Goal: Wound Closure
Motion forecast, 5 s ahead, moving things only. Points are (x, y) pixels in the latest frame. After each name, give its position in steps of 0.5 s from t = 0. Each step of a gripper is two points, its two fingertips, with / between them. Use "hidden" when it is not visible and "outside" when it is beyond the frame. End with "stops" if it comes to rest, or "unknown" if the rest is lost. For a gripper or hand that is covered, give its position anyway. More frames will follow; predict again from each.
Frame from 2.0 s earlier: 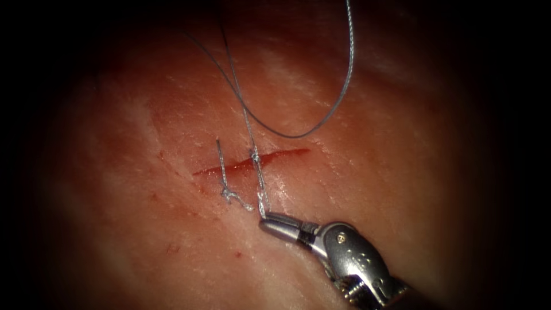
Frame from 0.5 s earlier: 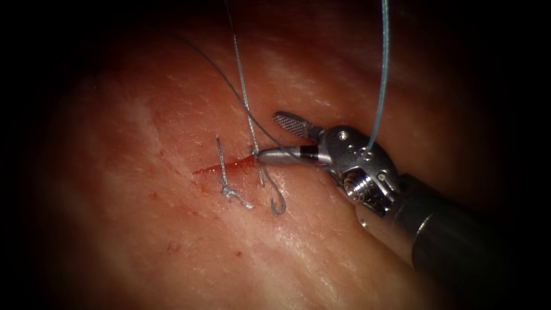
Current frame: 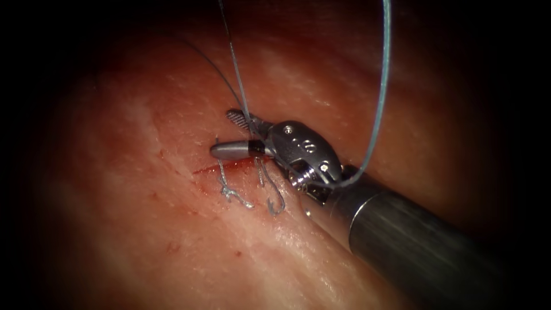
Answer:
long blue suture thread: (303, 116) (310, 116) (313, 122) (306, 117) (265, 85) (241, 70) (249, 74) (255, 75) stops
short blue suture tail: (277, 195) (277, 195) (276, 196) (277, 195) (277, 195) (277, 195) (277, 195) (277, 195) (277, 195) (277, 195) (257, 183)
left gripper: outside outside outside outside outside (155, 0)/(173, 16) (167, 14)/(175, 78) (201, 59)/(202, 142) (243, 119)/(245, 180) (284, 178)/(288, 217) (272, 179)/(275, 197)
right gripper: (227, 113)/(210, 151) (217, 112)/(200, 149) (203, 120)/(196, 135) (211, 112)/(200, 138) (290, 75)/(272, 112) (342, 61)/(325, 96) (346, 81)/(328, 118) (342, 111)/(324, 153) (335, 145)/(319, 191) (329, 178)/(314, 228) (304, 186)/(294, 238)

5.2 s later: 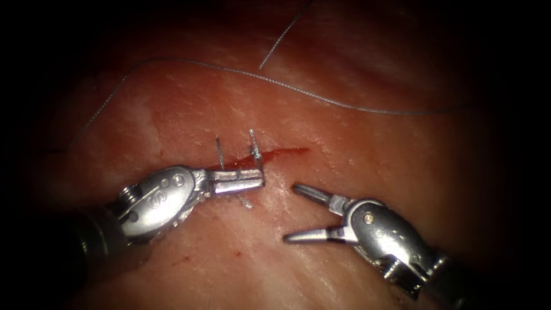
long blue suture thread: (258, 77) (258, 77) (258, 77) (258, 77) (258, 77) (258, 77) (258, 77) (258, 78) (265, 98) (272, 118) (278, 122)
short blue suture tail: (247, 177) (245, 157) (244, 153) (249, 155) (218, 147) (178, 138) (119, 192) (106, 222) (107, 226) stops
left gripper: (262, 173)/(263, 183) (261, 149)/(262, 158) (263, 146)/(265, 155) (270, 147)/(271, 157) (241, 141)/(242, 150) (202, 133)/(204, 142) (144, 186)/(146, 195) (110, 193)/(116, 250) outside outside outside
right gripper: (293, 187)/(284, 239) (266, 151)/(255, 205) (239, 136)/(226, 188) (222, 133)/(211, 184) (231, 141)/(220, 193) (246, 152)/(234, 205) (283, 155)/(269, 210) (286, 158)/(273, 213) (286, 160)/(272, 215) stops

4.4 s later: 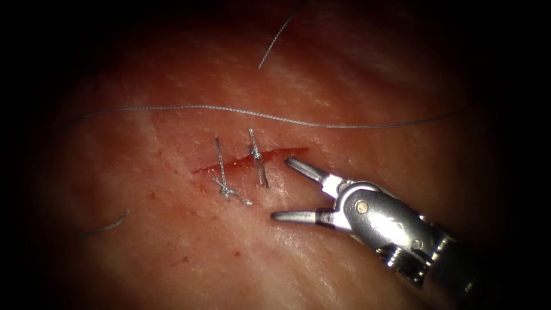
curved suture needle: hidden hidden (102, 107) (115, 90) (130, 69) (144, 53) (139, 70) (136, 95) (138, 122) (139, 151) (144, 155)
long blue suture thread: (271, 117) (277, 121) (283, 125) (288, 112) (293, 94) (297, 79) (292, 76) (286, 75) (282, 74) stops
short blue suture tail: (108, 226) (108, 226) (108, 226) (108, 226) (108, 226) (108, 226) (108, 226) (108, 226) (104, 222) (96, 215) (97, 215)
left gripper: outside outside (220, 77)/(234, 189) (232, 70)/(248, 167) (247, 61)/(265, 138) (259, 58)/(276, 115) (261, 81)/(272, 137) (266, 114)/(274, 171) (277, 151)/(282, 208) (290, 188)/(293, 250) (296, 195)/(298, 256)
right gripper: (286, 160)/(271, 216) (285, 161)/(270, 217) (284, 163)/(269, 217) (283, 165)/(268, 220) (282, 168)/(267, 223) (281, 171)/(266, 226) (294, 156)/(276, 214) (304, 100)/(282, 164) (275, 62)/(253, 127) (225, 51)/(205, 113) (198, 97)/(188, 129)

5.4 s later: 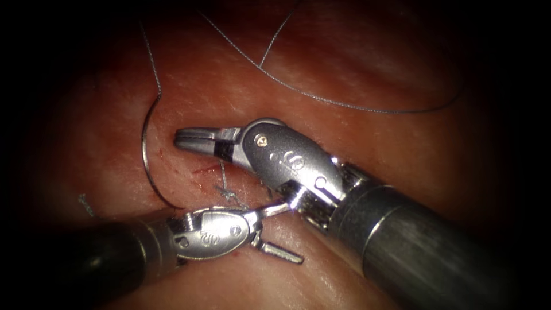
curved suture needle: (149, 158) (150, 168) (155, 152) (161, 155) (165, 157) (165, 157) (165, 157) (165, 157) (174, 145) (196, 117) (233, 127)
long blue suture thread: (280, 73) (280, 73) (288, 71) (291, 68) (293, 66) (293, 66) (293, 66) (293, 66) (295, 65) (299, 62) (304, 60)
left gripper: (300, 201)/(303, 261) (297, 210)/(305, 267) (296, 209)/(300, 269) (229, 265)/(234, 294) (158, 259)/(163, 309) (167, 177)/(177, 247) (188, 160)/(193, 221) (196, 171)/(197, 217) (203, 166)/(204, 199) (227, 148)/(227, 169) (257, 169)/(254, 185)
right gripper: (176, 133)/(175, 142) (142, 118)/(140, 126) (144, 115)/(143, 124) (158, 105)/(157, 114) (198, 94)/(196, 104) (243, 110)/(241, 124) (261, 131)/(258, 151) (267, 143)/(263, 166) (279, 140)/(272, 170) (308, 120)/(296, 167) (316, 97)/(304, 142)

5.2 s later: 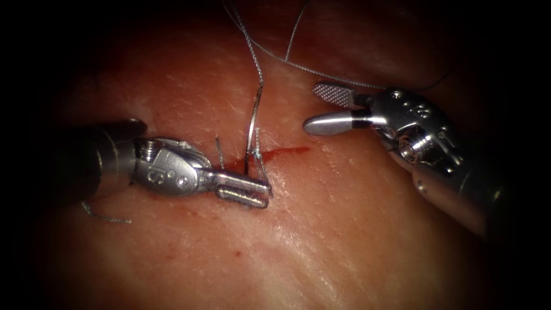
curved suture needle: (251, 142) (259, 153) (263, 152) (286, 153) (292, 155) (292, 154) (289, 151) (286, 152) (283, 153) (297, 152) (288, 147)
long blue suture thread: (306, 60) (310, 63) (314, 65) (323, 64) (328, 64) (328, 64) (327, 64) (331, 65) (336, 66) (343, 68) (341, 68)
left gripper: (270, 189)/(267, 203) (278, 197)/(275, 212) (281, 206)/(276, 221) (263, 164)/(237, 264) (264, 141)/(254, 237) (275, 140)/(267, 234) (289, 178)/(286, 214) (285, 189)/(283, 208) (275, 190)/(275, 207) (277, 181)/(277, 195) (269, 177)/(269, 190)
right gripper: (313, 88)/(303, 127) (257, 96)/(250, 132) (232, 110)/(229, 122) (257, 108)/(256, 119) (264, 109)/(262, 120) (264, 107)/(262, 118) (261, 104)/(258, 114) (267, 99)/(259, 120) (276, 93)/(260, 128) (280, 80)/(265, 115) (289, 76)/(271, 109)

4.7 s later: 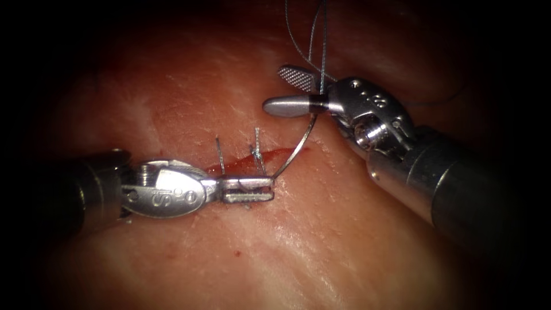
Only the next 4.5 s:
curved suture needle: (294, 151) (283, 145) (281, 143) (282, 147) (283, 150) (301, 146) (319, 122) (300, 88) (284, 89) (290, 101)
long blue suture thread: (343, 68) (339, 68) (338, 68) (338, 68) (337, 68) (351, 61) (352, 49) (301, 45) (306, 70) (331, 100)
left gripper: (273, 182)/(273, 195) (266, 173)/(267, 187) (269, 166)/(270, 180) (266, 162)/(269, 192) (263, 157)/(268, 203) (277, 174)/(280, 223) (300, 202)/(300, 235) (295, 197)/(297, 217) (292, 194)/(294, 215) (284, 192)/(287, 214)
right gripper: (278, 70)/(263, 106) (297, 81)/(277, 111) (290, 101)/(267, 121) (285, 103)/(269, 117) (279, 105)/(270, 114) (293, 98)/(289, 107) (312, 75)/(309, 89) (295, 47)/(288, 60) (279, 50)/(273, 64) (280, 68)/(276, 82)

